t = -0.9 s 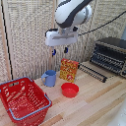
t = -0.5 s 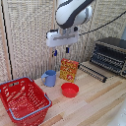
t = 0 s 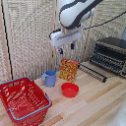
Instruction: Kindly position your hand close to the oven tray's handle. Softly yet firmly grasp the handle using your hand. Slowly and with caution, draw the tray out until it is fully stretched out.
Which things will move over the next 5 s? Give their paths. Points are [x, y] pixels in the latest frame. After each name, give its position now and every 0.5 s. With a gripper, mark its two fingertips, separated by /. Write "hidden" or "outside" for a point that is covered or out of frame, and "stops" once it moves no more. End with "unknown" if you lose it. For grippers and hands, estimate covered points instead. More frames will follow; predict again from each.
gripper: [73, 48]/[63, 52] [80, 46]/[71, 51] [88, 45]/[79, 52] [93, 47]/[85, 55] [100, 49]/[93, 58] [108, 51]/[101, 59] [110, 55]/[103, 61] [111, 56]/[104, 63] [111, 58]/[104, 65] [113, 58]/[109, 62] [111, 58]/[110, 59]

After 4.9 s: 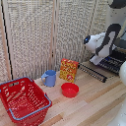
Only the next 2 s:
dark metal oven tray: [111, 58] [111, 58] [110, 58] [108, 59] [106, 60]
gripper: [111, 58]/[111, 59] [111, 58]/[110, 59] [107, 60]/[107, 60] [104, 60]/[103, 60] [99, 63]/[99, 63]

